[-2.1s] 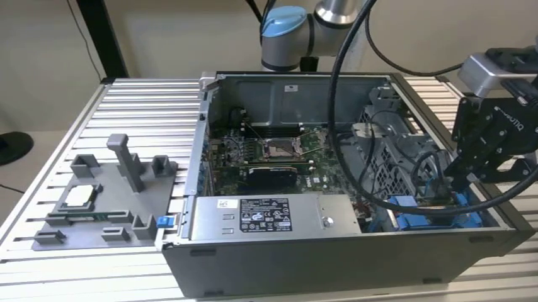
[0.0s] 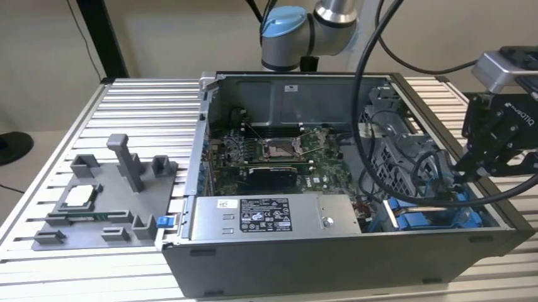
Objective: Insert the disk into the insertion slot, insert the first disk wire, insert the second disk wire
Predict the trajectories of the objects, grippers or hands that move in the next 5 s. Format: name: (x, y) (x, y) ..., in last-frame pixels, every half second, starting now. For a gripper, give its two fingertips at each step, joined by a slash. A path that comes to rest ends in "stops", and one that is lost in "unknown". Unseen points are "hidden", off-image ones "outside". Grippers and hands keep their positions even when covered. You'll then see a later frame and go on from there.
gripper: (454, 146)/(487, 194) (455, 148)/(488, 196) (453, 150)/(486, 198) (462, 179)/(462, 179) (462, 179)/(462, 179) (463, 178)/(463, 178) (453, 149)/(486, 197) (457, 149)/(490, 197) (457, 149)/(490, 198) stops

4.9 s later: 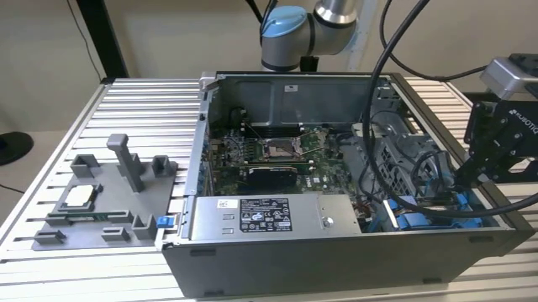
black disk cable: (431, 168) (431, 168) (431, 168) (431, 167) (431, 167) (432, 164) (433, 161) (431, 158) (426, 158) (423, 161) (421, 164)
gripper: (455, 152)/(488, 200) (453, 152)/(486, 201) (453, 152)/(485, 200) (452, 149)/(483, 198) (451, 148)/(481, 197) (459, 175)/(459, 175) (463, 168)/(463, 168) (461, 162)/(461, 162) (452, 162)/(452, 162) (443, 166)/(443, 166) (442, 173)/(442, 173)

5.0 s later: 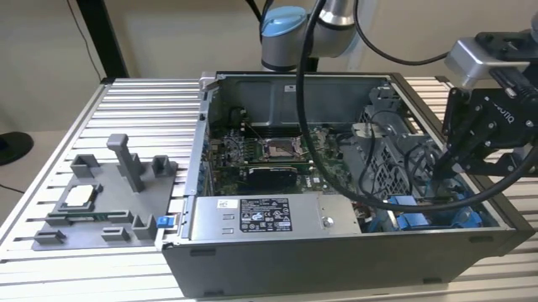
black disk cable: (421, 164) (421, 166) (420, 168) (420, 170) (419, 172) (419, 172) (419, 173) stops
gripper: (442, 173)/(442, 173) (441, 179)/(441, 179) (439, 183)/(439, 183) (439, 185)/(439, 185) (439, 187)/(439, 187) (440, 188)/(440, 188) (439, 189)/(439, 189) (438, 190)/(438, 190) stops

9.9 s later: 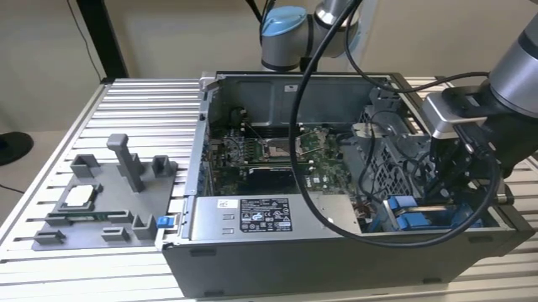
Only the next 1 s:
gripper: (433, 196)/(433, 196) (425, 165)/(452, 218) (432, 155)/(462, 208)

